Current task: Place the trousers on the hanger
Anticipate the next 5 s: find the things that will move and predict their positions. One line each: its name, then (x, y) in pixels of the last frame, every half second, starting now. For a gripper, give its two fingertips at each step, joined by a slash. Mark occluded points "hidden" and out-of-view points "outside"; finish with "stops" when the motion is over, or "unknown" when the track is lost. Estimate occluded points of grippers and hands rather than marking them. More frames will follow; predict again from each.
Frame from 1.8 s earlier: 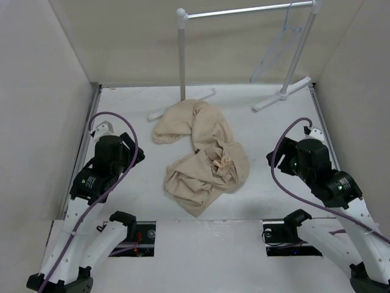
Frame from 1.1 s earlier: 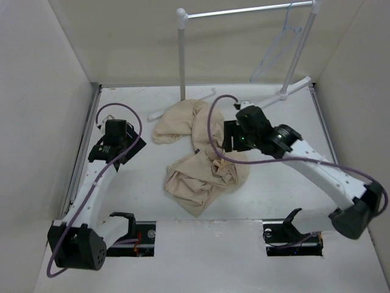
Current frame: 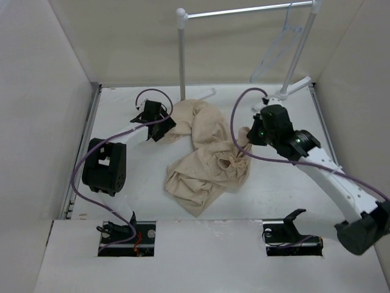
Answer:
beige trousers: (205, 155) (206, 157) (210, 155) (214, 153) (218, 155) (218, 154) (219, 151) stops
robot's left gripper: (163, 135)/(174, 126) (147, 114)/(148, 112) (71, 73)/(72, 70) (100, 103)/(101, 101) (105, 152)/(111, 144) (117, 164)/(120, 155) (112, 126)/(112, 124) (98, 118)/(98, 116) (132, 140)/(139, 128) (181, 188)/(195, 182) (193, 174)/(194, 173)
robot's right gripper: (248, 135)/(248, 135) (270, 136)/(270, 136) (303, 110)/(303, 110) (297, 102)/(297, 102) (300, 108)/(300, 108) (303, 106)/(303, 106) (303, 109)/(303, 109) (311, 101)/(311, 101) (312, 91)/(315, 104) (278, 148)/(283, 153) (277, 170)/(284, 179)

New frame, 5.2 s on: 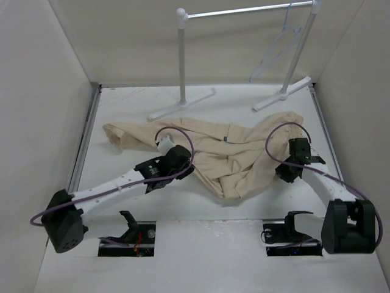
beige trousers: (222, 150) (206, 148) (205, 160) (205, 161) (205, 161) (204, 160) (204, 160) (204, 160) (198, 161) (193, 162) (190, 164)
robot's left gripper: (192, 167)/(193, 166) (191, 128)/(195, 127) (167, 156)/(180, 151) (159, 199)/(174, 197) (176, 205)/(180, 205) (126, 160)/(127, 158) (120, 147)/(125, 142) (126, 195)/(136, 184) (127, 178)/(129, 176) (122, 162)/(124, 160) (88, 182)/(89, 180)
robot's right gripper: (278, 173)/(281, 177) (279, 159)/(279, 159) (279, 156)/(280, 157) (278, 149)/(284, 156) (279, 152)/(286, 161) (279, 153)/(287, 163) (282, 155)/(285, 159) (267, 158)/(274, 164) (262, 165)/(270, 171) (261, 165)/(271, 173) (284, 145)/(292, 156)

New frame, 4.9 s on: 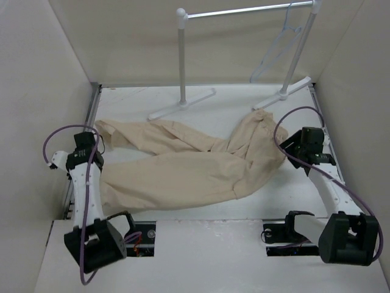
beige trousers: (190, 164) (189, 164) (191, 167) (198, 170) (200, 171) (200, 171) (201, 170) (203, 166) stops
robot's left gripper: (91, 181)/(92, 179) (89, 163)/(95, 150) (120, 150)/(130, 140) (127, 144)/(137, 134) (208, 164)/(220, 162) (219, 184)/(230, 184) (218, 186)/(229, 187) (203, 187)/(218, 187) (129, 164)/(134, 152) (127, 162)/(125, 154) (128, 159)/(126, 149)
robot's right gripper: (280, 146)/(289, 157) (280, 151)/(287, 161) (298, 159)/(298, 159) (308, 163)/(314, 180) (296, 138)/(305, 148) (296, 139)/(304, 147) (305, 134)/(305, 134) (309, 111)/(313, 122) (273, 120)/(274, 121) (247, 156)/(249, 157) (245, 161)/(250, 164)

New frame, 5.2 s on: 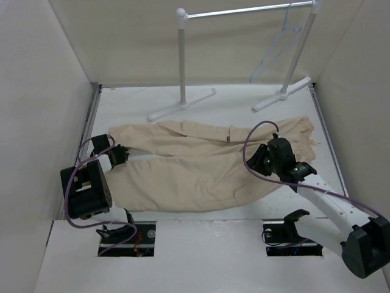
beige trousers: (204, 165) (203, 165) (201, 164) (200, 164) (200, 164) (200, 164) (199, 164) (196, 165) stops
robot's left gripper: (127, 153)/(126, 150) (98, 108)/(98, 105) (98, 173)/(106, 159) (104, 149)/(112, 137) (107, 130)/(108, 128) (105, 124)/(111, 115) (108, 140)/(114, 131) (106, 113)/(108, 110) (127, 122)/(136, 112) (162, 151)/(170, 144) (187, 150)/(195, 144)
robot's right gripper: (246, 164)/(250, 166) (250, 167)/(257, 172) (249, 167)/(259, 173) (252, 159)/(254, 161) (250, 171)/(259, 176) (247, 181)/(258, 187) (242, 185)/(256, 192) (247, 195)/(248, 195) (245, 196)/(257, 202) (241, 138)/(248, 143) (242, 127)/(248, 131)

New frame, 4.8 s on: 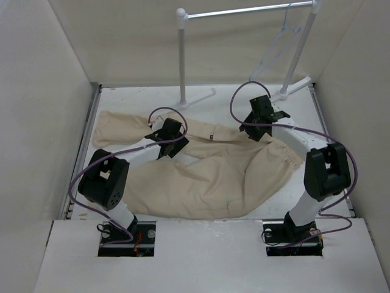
robot's left gripper: (178, 150)/(186, 143) (187, 151)/(194, 144) (190, 152)/(195, 148) (190, 155)/(192, 153) (190, 162)/(193, 161) (174, 154)/(185, 146) (133, 176)/(142, 164) (122, 197)/(130, 184) (110, 206)/(112, 194) (96, 216)/(97, 204) (102, 210)/(102, 202)
robot's right gripper: (242, 131)/(249, 136) (244, 128)/(251, 133) (249, 132)/(257, 137) (255, 124)/(255, 124) (257, 118)/(258, 118) (274, 112)/(280, 120) (293, 167)/(299, 178) (298, 172)/(298, 172) (298, 164)/(298, 164) (287, 165)/(287, 165) (289, 165)/(289, 165)

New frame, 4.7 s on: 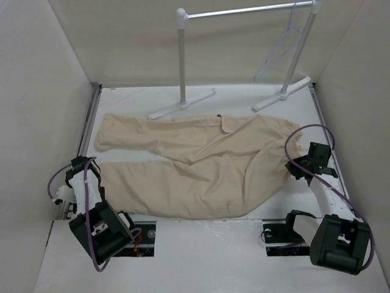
beige trousers: (198, 164) (198, 162) (198, 159) (196, 157) (195, 158) (196, 154) (199, 140) (201, 132) stops
robot's left gripper: (100, 215)/(100, 205) (103, 202)/(103, 199) (85, 153)/(85, 151) (94, 171)/(94, 170) (99, 170)/(99, 168) (81, 168)/(82, 166) (78, 123)/(79, 121) (95, 106)/(103, 99) (101, 150)/(106, 135) (105, 155)/(106, 139) (103, 142)/(103, 139)
robot's right gripper: (287, 165)/(287, 165) (295, 166)/(295, 166) (311, 149)/(311, 149) (293, 157)/(298, 167) (283, 181)/(283, 181) (298, 168)/(298, 168) (302, 126)/(302, 126) (287, 102)/(292, 111) (276, 133)/(277, 135) (279, 143)/(285, 153) (282, 144)/(282, 145)

